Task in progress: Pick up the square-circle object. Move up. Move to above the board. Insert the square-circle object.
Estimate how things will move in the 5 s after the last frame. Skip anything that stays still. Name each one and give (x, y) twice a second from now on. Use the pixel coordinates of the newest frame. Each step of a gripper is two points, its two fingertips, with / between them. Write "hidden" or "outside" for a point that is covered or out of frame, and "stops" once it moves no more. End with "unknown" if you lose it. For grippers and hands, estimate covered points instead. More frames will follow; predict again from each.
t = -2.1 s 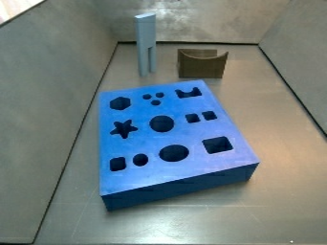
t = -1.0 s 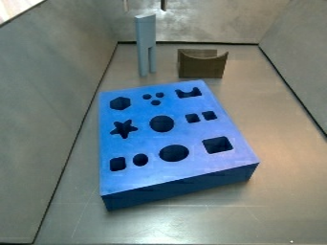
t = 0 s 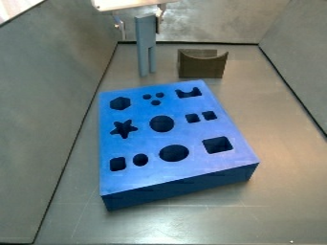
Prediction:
gray-blue two-pronged square-circle peg: (146, 44) (143, 45) (142, 45) (142, 44) (140, 40) (135, 25) (127, 8) hidden hidden (117, 0) (133, 0)
gripper: (156, 34)/(127, 39) (156, 34)/(127, 39) (148, 35)/(135, 38) (148, 33)/(135, 36) (150, 33)/(137, 35) (150, 16)/(136, 19) outside outside outside outside outside

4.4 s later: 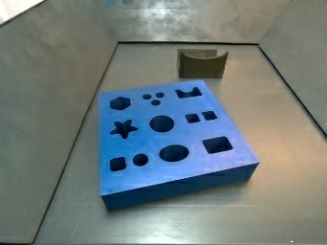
gray-blue two-pronged square-circle peg: (114, 0) (130, 0) (145, 0) (123, 15) (115, 57) (109, 68) (117, 78) (133, 82) (129, 95) (123, 105) (118, 111)
gripper: outside outside outside outside (136, 40)/(100, 42) (129, 53)/(91, 55) (139, 73)/(103, 75) (155, 66)/(121, 68) (149, 82)/(117, 83) (144, 92)/(112, 93) (138, 98)/(107, 99)

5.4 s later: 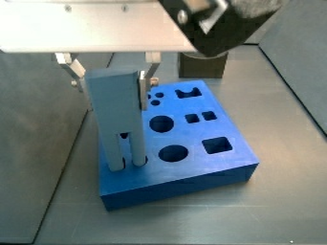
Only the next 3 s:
gray-blue two-pronged square-circle peg: (117, 119) (114, 122) (118, 127) (132, 119) (135, 121) (135, 124) (135, 124)
blue board with shaped holes: (171, 142) (169, 141) (172, 144) (178, 132) (178, 128) stops
gripper: (137, 106)/(107, 107) (133, 111)/(103, 112) (139, 117)/(108, 119) (150, 111)/(122, 113) (153, 116)/(127, 117) stops

